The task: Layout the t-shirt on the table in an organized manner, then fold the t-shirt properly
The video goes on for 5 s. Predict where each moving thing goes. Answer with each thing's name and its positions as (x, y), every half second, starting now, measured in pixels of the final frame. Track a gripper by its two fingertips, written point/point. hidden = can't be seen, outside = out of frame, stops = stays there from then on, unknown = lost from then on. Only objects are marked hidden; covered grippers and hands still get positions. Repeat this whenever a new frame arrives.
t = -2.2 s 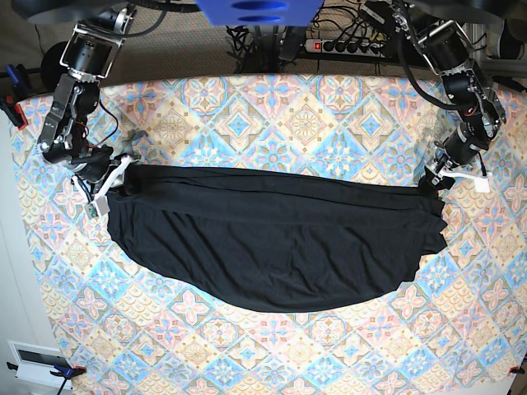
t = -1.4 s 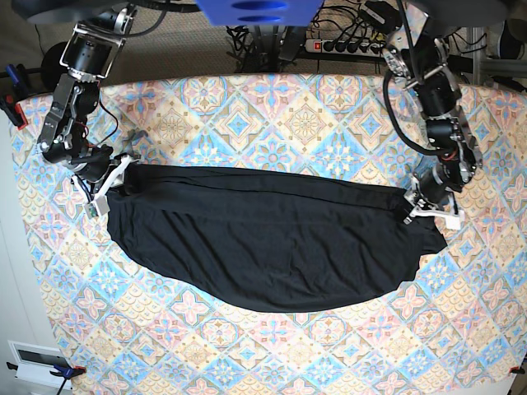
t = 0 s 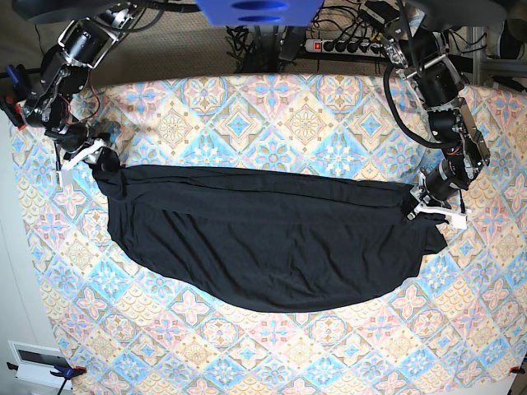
black t-shirt: (273, 232) (273, 232) (273, 232) (275, 231) (280, 213) (284, 195) (284, 180) (286, 174) (285, 172) stops
robot's left gripper: (407, 218)/(406, 219) (407, 216)/(406, 217) (407, 214)/(406, 215) (429, 206)/(428, 207) (445, 178)/(444, 179) (451, 157)/(450, 157) (447, 140)/(446, 141) (447, 126)/(446, 126) (447, 123)/(444, 125) (448, 121)/(436, 128) (448, 129)/(437, 137)
robot's right gripper: (118, 163)/(107, 161) (125, 176)/(115, 173) (127, 183)/(121, 180) (125, 179)/(124, 179) (120, 156)/(119, 156) (113, 133)/(111, 133) (116, 120)/(114, 120) (118, 117)/(117, 117) (114, 116)/(109, 116) (107, 116)/(100, 116) (103, 117)/(90, 117)

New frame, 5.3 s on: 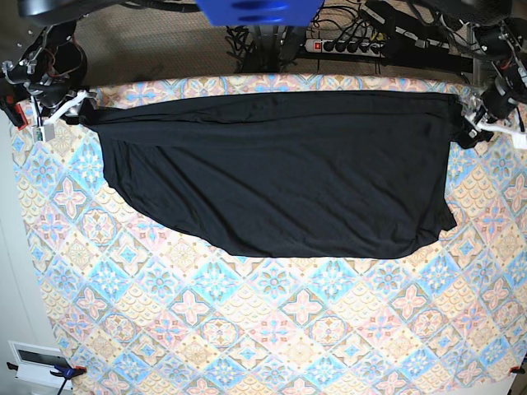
robot's left gripper: (471, 138)/(462, 147) (479, 162)/(471, 172) (486, 200)/(478, 210) (464, 236)/(454, 247) (426, 237)/(415, 248) (417, 246)/(413, 250) (435, 267)/(434, 267) (432, 242)/(422, 252) (411, 244)/(398, 258) (429, 261)/(428, 262) (432, 256)/(426, 260)
robot's right gripper: (92, 117)/(81, 117) (86, 110)/(74, 109) (78, 118)/(66, 117) (100, 173)/(87, 175) (112, 193)/(98, 196) (112, 191)/(98, 194) (112, 192)/(98, 195) (112, 192)/(98, 195) (112, 192)/(98, 195) (112, 191)/(99, 194) (128, 183)/(114, 188)

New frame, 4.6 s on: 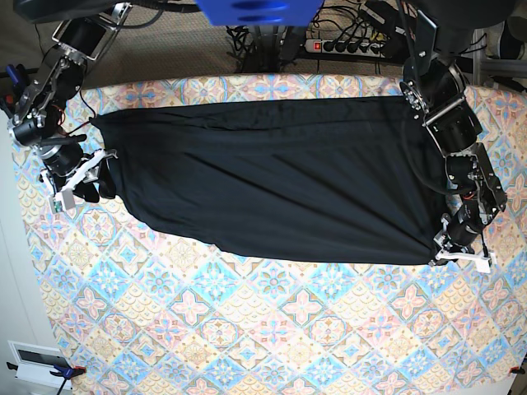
robot's left gripper: (434, 263)/(433, 264) (432, 255)/(425, 260) (457, 233)/(448, 240) (448, 213)/(437, 219) (433, 219)/(432, 220) (443, 208)/(431, 214) (430, 207)/(413, 216) (421, 205)/(411, 210) (420, 217)/(419, 218) (426, 227)/(425, 227) (425, 222)/(424, 222)
robot's right gripper: (112, 191)/(99, 194) (129, 184)/(115, 189) (156, 228)/(143, 235) (164, 234)/(152, 240) (159, 236)/(146, 242) (159, 236)/(147, 242) (160, 236)/(147, 242) (160, 236)/(147, 242) (160, 236)/(147, 242) (156, 212)/(143, 217) (164, 224)/(151, 231)

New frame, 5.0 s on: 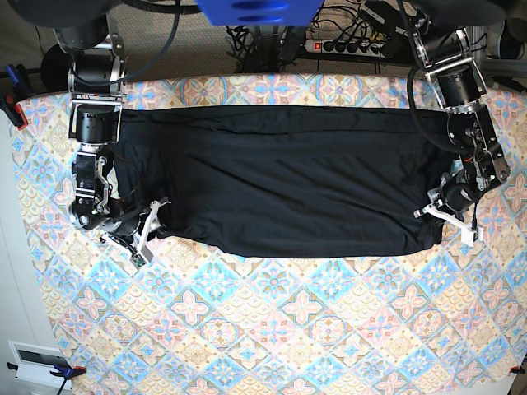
black t-shirt: (284, 179) (284, 179) (284, 179) (284, 179) (282, 178) (283, 168) (288, 155) stops
robot's left gripper: (425, 222)/(424, 222) (425, 222)/(424, 222) (426, 221)/(424, 222) (425, 222)/(424, 222) (428, 227)/(427, 228) (448, 213)/(446, 213) (448, 190)/(447, 191) (450, 174)/(448, 174) (457, 154)/(441, 158) (476, 190)/(461, 197) (435, 197)/(421, 203)
robot's right gripper: (164, 224)/(151, 231) (167, 232)/(155, 236) (163, 224)/(151, 229) (155, 222)/(155, 222) (142, 221)/(142, 222) (125, 205)/(124, 206) (118, 183)/(117, 183) (124, 160)/(124, 160) (127, 153)/(126, 153) stops

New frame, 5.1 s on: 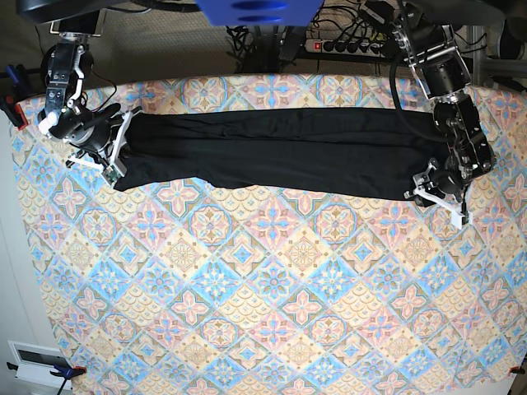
robot's left gripper: (430, 199)/(415, 204) (430, 193)/(430, 193) (456, 197)/(455, 197) (463, 167)/(463, 168) (456, 159)/(449, 159) (479, 173)/(466, 178) (410, 213)/(395, 215) (420, 185)/(405, 185) (417, 149)/(407, 149) stops
robot's right gripper: (126, 151)/(126, 151) (126, 151)/(126, 151) (126, 156)/(125, 156) (130, 156)/(130, 156) (140, 153)/(136, 156) (129, 173)/(122, 178) (211, 181)/(204, 189) (277, 182)/(272, 193) (316, 180)/(312, 193) (342, 178)/(337, 189) (338, 178)/(333, 189)

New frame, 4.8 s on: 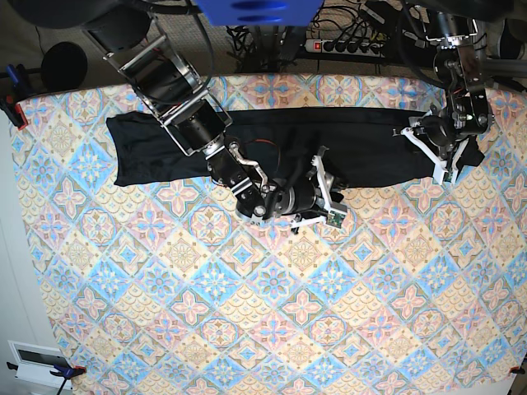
black t-shirt: (292, 147) (292, 147) (292, 147) (292, 147) (293, 152) (293, 156) stops
robot's left gripper: (417, 148)/(406, 148) (417, 148)/(406, 148) (417, 148)/(406, 148) (418, 154)/(407, 154) (417, 150)/(407, 149) (417, 150)/(407, 150) (428, 166)/(418, 166) (409, 215)/(397, 215) (381, 210)/(361, 207) (389, 244)/(388, 244) (422, 288)/(420, 288)
robot's right gripper: (340, 182)/(335, 193) (338, 179)/(333, 190) (328, 181)/(324, 193) (326, 180)/(326, 181) (315, 227)/(314, 228) (284, 255)/(284, 256) (288, 231)/(280, 243) (247, 212)/(238, 223) (244, 202)/(234, 214) (224, 192)/(214, 203) (197, 166)/(195, 169)

